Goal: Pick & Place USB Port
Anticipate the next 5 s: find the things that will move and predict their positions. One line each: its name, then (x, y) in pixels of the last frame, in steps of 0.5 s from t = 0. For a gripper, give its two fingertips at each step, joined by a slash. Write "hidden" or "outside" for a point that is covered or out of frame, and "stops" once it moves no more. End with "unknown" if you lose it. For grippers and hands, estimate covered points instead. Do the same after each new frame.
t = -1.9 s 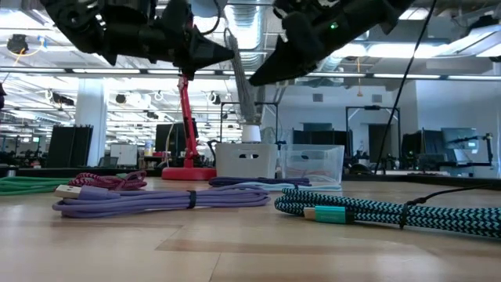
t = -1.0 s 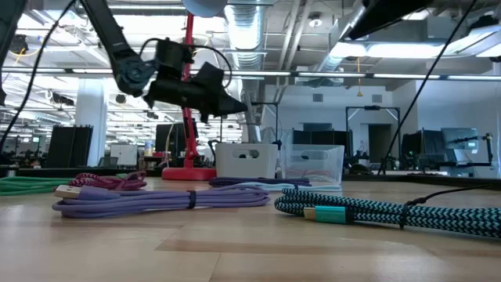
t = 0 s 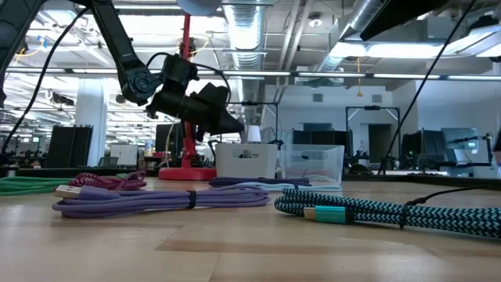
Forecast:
robot's left gripper: (241, 129)/(243, 128) (249, 124)/(251, 122) (249, 126)/(253, 124) (257, 96)/(261, 92) (232, 34)/(231, 31) (151, 10)/(151, 10) (144, 21)/(144, 21) (148, 25)/(147, 24) stops
robot's right gripper: (370, 32)/(365, 35) (368, 32)/(364, 35) (369, 33)/(365, 36) (373, 36)/(368, 38) (403, 18)/(398, 21) (443, 17)/(437, 21) (442, 75)/(437, 79) (403, 77)/(395, 82) (388, 71)/(368, 82) (352, 108)/(348, 108) (366, 128)/(364, 126)

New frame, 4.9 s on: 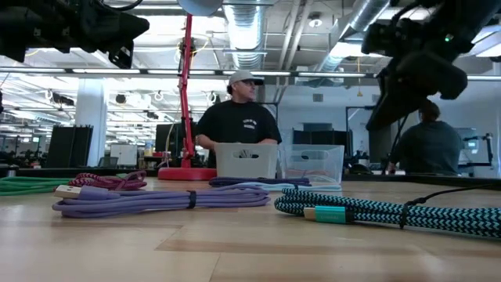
navy cable bundle: (259, 183) (259, 183) (259, 183) (259, 183) (259, 183) (259, 183) (260, 180) (254, 161) (253, 116) (252, 115) hidden
robot's right gripper: (370, 130)/(369, 128) (335, 126)/(335, 124) (318, 126)/(317, 126) (308, 169)/(307, 168) (300, 173)/(299, 172) (292, 186)/(292, 183) (289, 184)/(289, 183) (277, 155)/(277, 155) (279, 113)/(279, 113) (265, 121)/(265, 121) (258, 135)/(258, 135)

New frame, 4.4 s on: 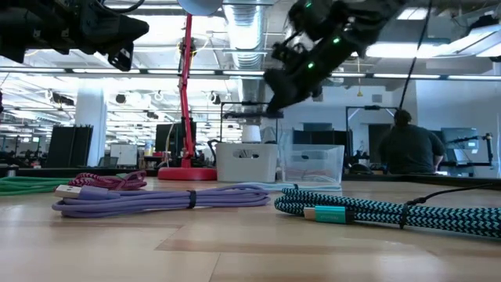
light blue cable bundle: (288, 187) (288, 187) (288, 187) (288, 187) (288, 187) (288, 187) (288, 181) (287, 175) (287, 169) (288, 131) (302, 132)
robot's right gripper: (267, 112)/(267, 112) (259, 136)/(259, 136) (257, 133)/(259, 133) (261, 117)/(263, 116) (299, 126)/(295, 125) (320, 173)/(311, 167) (332, 198)/(322, 190) (320, 195)/(320, 195) (312, 164)/(312, 164) (310, 121)/(310, 121) (321, 126)/(321, 126)

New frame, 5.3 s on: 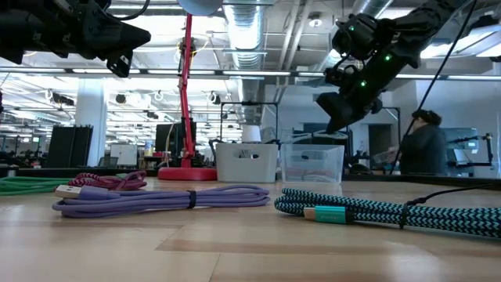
light blue cable bundle: (311, 138) (311, 161) (311, 168) stops
robot's right gripper: (327, 133)/(327, 133) (324, 133)/(327, 133) (317, 130)/(319, 128) (313, 125)/(314, 124) (348, 108)/(344, 111) (381, 85)/(370, 96) (406, 110)/(388, 125) (372, 152)/(360, 157) (367, 205)/(358, 200) (382, 128)/(369, 142) (408, 142)/(389, 157)

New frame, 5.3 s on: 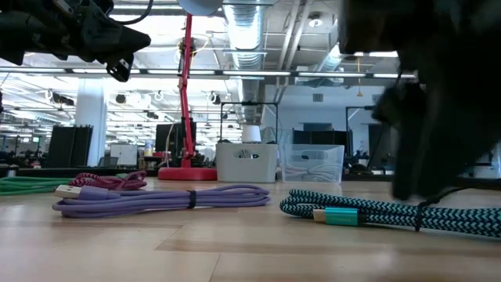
teal and black braided cable: (401, 215) (387, 183) (374, 151) (360, 119) (341, 116) (322, 113) (303, 112) (285, 113) (266, 114) hidden hidden
robot's right gripper: (422, 190)/(400, 194) (432, 229)/(417, 226) (396, 207)/(395, 206) (343, 120)/(343, 120) (328, 93)/(328, 93) (305, 102)/(305, 102) (298, 111)/(298, 111) (292, 139)/(292, 139) (262, 110)/(262, 110) (239, 131)/(239, 131) (237, 125)/(242, 128)

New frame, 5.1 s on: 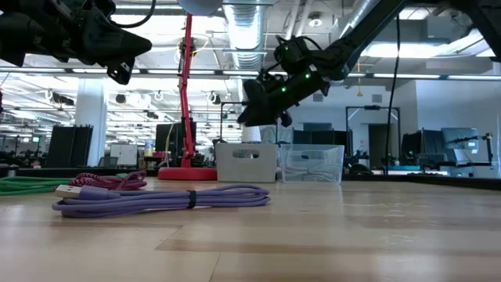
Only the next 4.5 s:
purple cable bundle: (161, 201) (161, 201) (161, 201) (161, 201) (161, 201) (166, 199) (171, 197) (183, 184) (207, 158) (231, 132)
robot's right gripper: (238, 122)/(244, 125) (242, 97)/(245, 102) (250, 103)/(247, 109) (267, 165)/(257, 167) (247, 162)/(239, 163) (253, 180)/(244, 180) (250, 209)/(247, 208) (240, 182)/(240, 182) (247, 135)/(247, 135) (261, 122)/(261, 122)

